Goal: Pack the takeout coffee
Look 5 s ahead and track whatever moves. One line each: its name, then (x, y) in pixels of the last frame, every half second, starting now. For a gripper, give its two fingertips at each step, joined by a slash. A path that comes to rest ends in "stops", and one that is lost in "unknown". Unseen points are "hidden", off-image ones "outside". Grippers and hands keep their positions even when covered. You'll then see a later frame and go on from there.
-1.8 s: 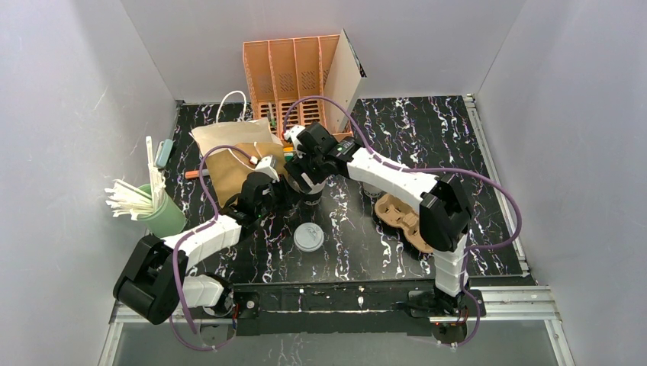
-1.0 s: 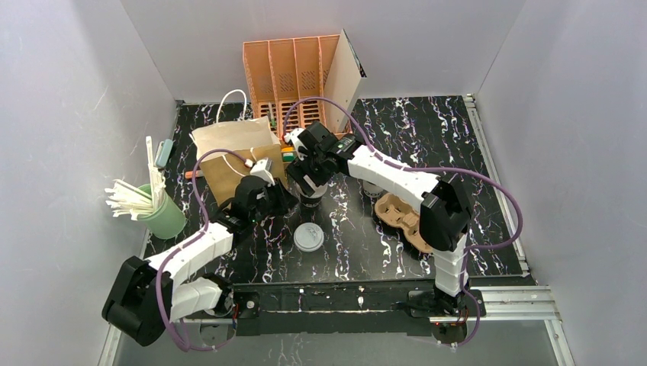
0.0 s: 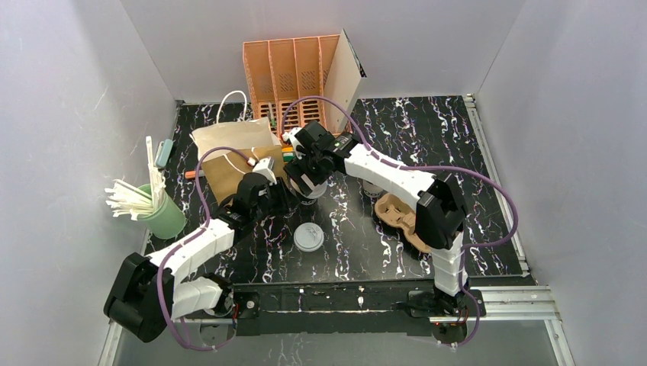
black paper coffee cup: (307, 189) (306, 188) (306, 188) (306, 188) (306, 186) (306, 186) (305, 187) (315, 195) (334, 209) (354, 222) (354, 222)
white plastic cup lid: (312, 186) (310, 185) (310, 185) (310, 185) (332, 175) (346, 169) (347, 169) (355, 179) (367, 196) (379, 213) (376, 218)
left gripper: (290, 191)/(299, 203) (288, 191)/(297, 204) (287, 191)/(296, 204) (286, 188)/(295, 201) (286, 178)/(299, 191) (295, 180)/(302, 193) (298, 181)/(301, 194) (312, 186)/(313, 200) (334, 195)/(333, 209) (355, 205)/(353, 218) (329, 201)/(331, 219)
right gripper: (304, 193)/(316, 186) (301, 190)/(313, 182) (301, 190)/(313, 182) (301, 190)/(313, 182) (327, 181)/(339, 175) (344, 181)/(356, 176) (347, 182)/(359, 177) (354, 190)/(367, 185) (366, 205)/(380, 200) (377, 220)/(392, 214) (371, 219)/(386, 213)

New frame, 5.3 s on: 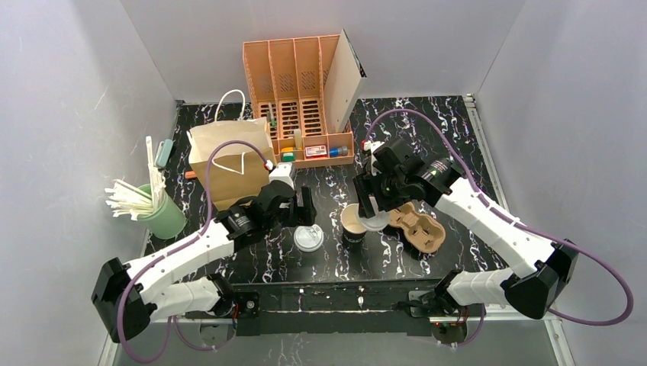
white plastic cup lid: (374, 216) (376, 215) (377, 215) (372, 216) (362, 218) stops
left gripper: (308, 193)/(314, 218) (305, 202)/(317, 221) (309, 208)/(322, 225) (315, 212)/(329, 226) (318, 214)/(332, 226) stops
right gripper: (367, 216)/(382, 210) (372, 218)/(387, 212) (374, 220)/(389, 213) (365, 218)/(379, 210) (354, 220)/(367, 212) (347, 221)/(361, 212) stops

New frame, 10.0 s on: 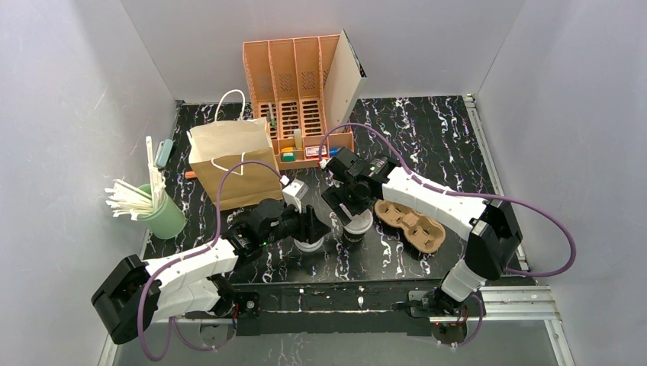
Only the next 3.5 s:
left gripper: (317, 216)/(331, 230) (316, 216)/(329, 230) (319, 213)/(331, 226) (328, 205)/(339, 218) (337, 197)/(346, 209) (341, 202)/(349, 213) stops
right gripper: (345, 224)/(357, 215) (339, 220)/(353, 211) (341, 216)/(355, 209) (354, 214)/(364, 212) (366, 212)/(374, 215) stops

